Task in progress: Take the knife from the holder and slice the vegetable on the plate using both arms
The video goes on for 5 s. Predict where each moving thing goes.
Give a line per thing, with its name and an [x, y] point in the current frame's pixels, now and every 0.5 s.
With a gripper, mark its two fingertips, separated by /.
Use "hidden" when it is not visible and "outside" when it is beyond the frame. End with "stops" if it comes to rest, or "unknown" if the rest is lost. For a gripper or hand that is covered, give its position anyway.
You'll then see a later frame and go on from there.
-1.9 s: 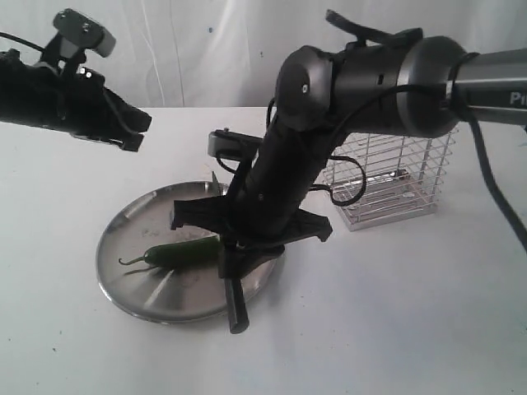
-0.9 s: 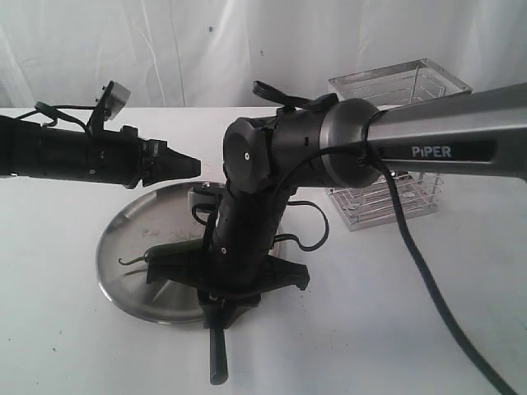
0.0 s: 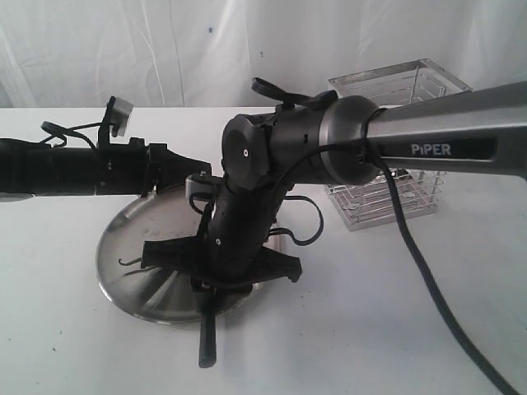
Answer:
black knife: [209, 285] [214, 276] [216, 280] [217, 281] [217, 281] [224, 284] [225, 273] [223, 271] [214, 276] [207, 285] [213, 287]
robot's left gripper: [215, 176]/[216, 175] [215, 176]/[216, 175] [216, 185]/[217, 184] [218, 184]/[218, 183] [236, 199]/[237, 198] [237, 209]/[238, 208] [236, 209]/[238, 208] [238, 209]/[239, 208] [244, 205]/[245, 205] [235, 208]/[236, 207] [230, 216]/[231, 215]
robot's right gripper: [197, 308]/[212, 309] [203, 299]/[218, 301] [204, 304]/[218, 307] [203, 302]/[217, 304] [204, 305]/[218, 306] [210, 309]/[224, 311] [209, 298]/[223, 299] [206, 297]/[221, 298] [200, 301]/[214, 303] [190, 310]/[204, 311] [202, 314]/[217, 314]

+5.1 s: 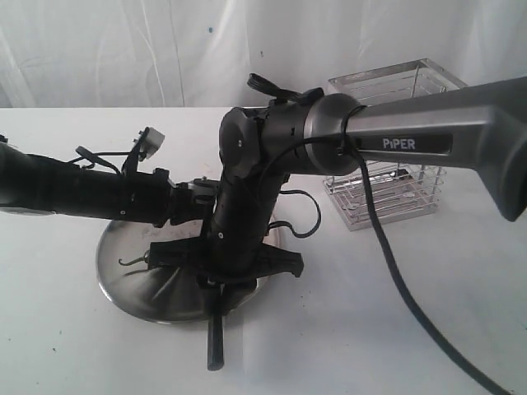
black knife: [214, 287] [212, 284] [205, 277] [207, 262] [215, 260] [213, 266] [218, 273] [223, 280] [207, 268] [200, 269] [202, 278]
robot's left gripper: [231, 214]/[233, 214] [234, 210]/[235, 209] [223, 222]/[224, 221] [238, 199]/[239, 199] [237, 195]/[238, 194] [236, 200]/[237, 199] [235, 201]/[236, 201] [238, 217]/[240, 217] [240, 210]/[241, 210] [207, 181]/[208, 180] [212, 209]/[213, 208]
robot's right gripper: [202, 315]/[217, 315] [200, 309]/[215, 309] [198, 304]/[213, 304] [205, 289]/[219, 288] [212, 285]/[226, 284] [213, 304]/[227, 303] [217, 309]/[231, 308] [220, 307]/[234, 306] [207, 297]/[221, 297] [189, 291]/[204, 292] [193, 301]/[207, 302]

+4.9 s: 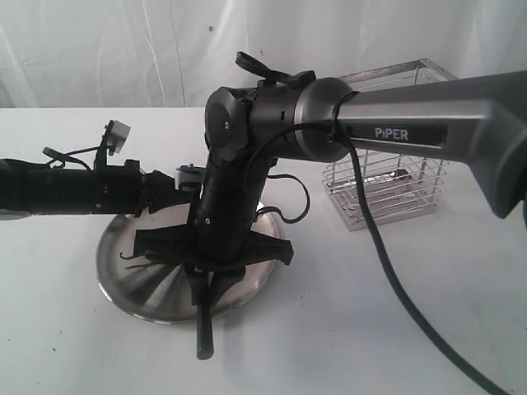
black knife: [202, 277] [203, 283] [207, 276] [208, 276] [209, 278] [209, 281] [208, 284] [208, 292] [203, 303] [186, 329] [182, 344]
round metal plate: [190, 252] [190, 252] [190, 252] [190, 252] [190, 252] [189, 252] [186, 253] [186, 253] [186, 253] [184, 270] [179, 283]
green cucumber: [185, 252] [185, 252] [185, 252] [185, 252] [185, 252] [184, 252] [181, 254] [178, 259] [171, 268] [157, 291] [144, 307]
robot's left gripper: [207, 196]/[208, 195] [224, 207]/[225, 206] [226, 208]/[227, 207] [227, 213]/[228, 212] [225, 216]/[226, 215] [222, 225]/[223, 224] [214, 237]/[215, 237] [213, 241]/[214, 241] [209, 246]/[210, 246] [219, 234]/[221, 234] [202, 192]/[204, 191]
robot's right gripper: [193, 300]/[207, 300] [196, 307]/[210, 307] [199, 299]/[213, 299] [201, 299]/[215, 299] [201, 300]/[215, 300] [201, 300]/[215, 300] [199, 314]/[213, 313] [205, 323]/[219, 322] [193, 341]/[207, 339] outside/[189, 393] outside

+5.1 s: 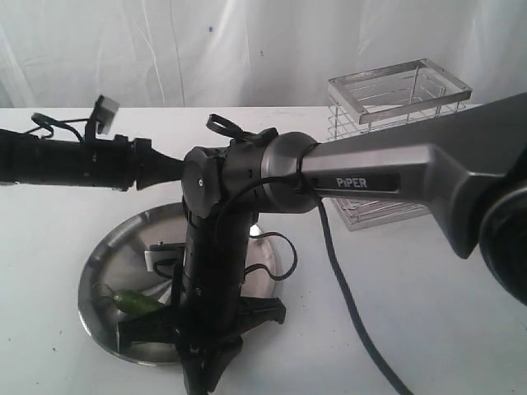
black knife: [184, 343] [185, 259] [200, 265] [191, 261] [183, 258] [218, 248] [258, 236] [270, 226] [266, 224] [259, 223] [253, 220]
green cucumber: [142, 308] [142, 308] [142, 308] [142, 308] [142, 308] [142, 308] [142, 308] [142, 308] [142, 308] [162, 300] [163, 277]
robot's left gripper: [194, 173]/[195, 172] [139, 106]/[140, 104] [188, 135]/[189, 134] [206, 166]/[207, 166] [195, 176]/[197, 176] [192, 100]/[193, 99] [140, 218]/[140, 221] [148, 260]/[121, 305] [145, 281]/[122, 322] [156, 292]/[142, 319] [159, 265]/[163, 286]
robot's right gripper: outside/[202, 392] [177, 289]/[191, 288] [198, 293]/[212, 291] [185, 287]/[199, 285] [181, 279]/[196, 277] [209, 266]/[222, 263] [252, 248]/[264, 247] [262, 246]/[273, 244] [266, 242]/[276, 241] [258, 240]/[269, 239] [251, 236]/[261, 236]

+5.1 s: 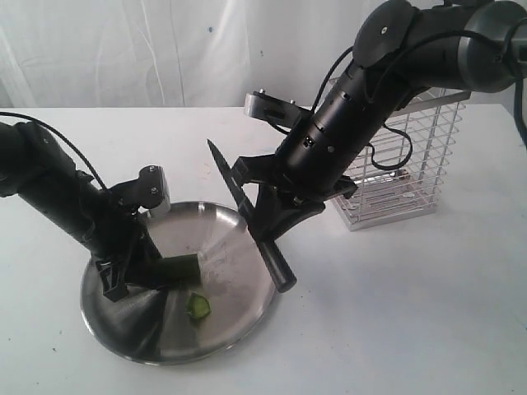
black knife: [252, 220] [231, 229] [191, 279] [168, 311] [172, 315] [176, 319] [180, 316] [181, 309] [171, 314] stops
robot's left gripper: [158, 264]/[164, 288] [153, 217]/[168, 250] [144, 202]/[146, 203] [168, 233]/[170, 233] [169, 238]/[171, 239] [170, 237]/[172, 238] [185, 229]/[187, 228] [182, 219]/[184, 219] [116, 174]/[118, 172] [133, 175]/[133, 173] [176, 186]/[176, 185]
robot's right gripper: [251, 235]/[261, 236] [222, 244]/[234, 245] [152, 310]/[169, 311] [158, 331]/[174, 333] [158, 343]/[174, 346] [160, 345]/[175, 347] [165, 341]/[180, 344] [166, 332]/[181, 335] [157, 340]/[173, 340] [158, 346]/[174, 347] [155, 356]/[171, 358]

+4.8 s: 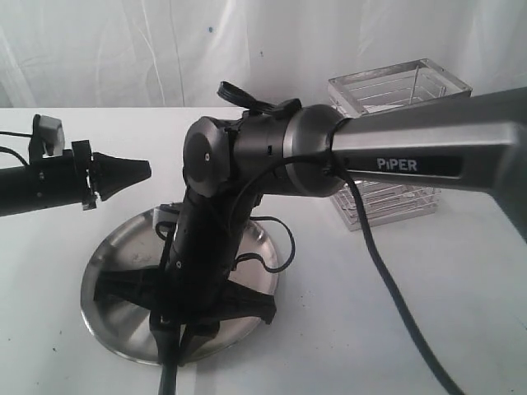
black knife: [170, 320] [173, 311] [173, 314] [172, 316] [173, 316] [171, 317] [169, 319] [166, 320] [159, 333] [151, 347] [147, 350]
round metal plate: [179, 282] [179, 282] [179, 282] [179, 282] [179, 282] [177, 284] [174, 286] [170, 289] [168, 293] [166, 298] [166, 300]
robot's left gripper: [157, 174]/[157, 172] [188, 193]/[188, 192] [188, 193]/[188, 192] [203, 211]/[204, 210] [215, 239]/[216, 238] [212, 243]/[213, 242] [198, 259]/[199, 258] [187, 275]/[188, 274] [185, 282]/[187, 281] [191, 217]/[193, 216] [173, 262]/[174, 261]
robot's right gripper: [157, 360]/[173, 362] [161, 339]/[176, 342] [160, 347]/[175, 350] [160, 347]/[174, 350] [160, 347]/[174, 350] [160, 344]/[175, 347] [162, 349]/[177, 352] [151, 370]/[166, 373] outside outside outside

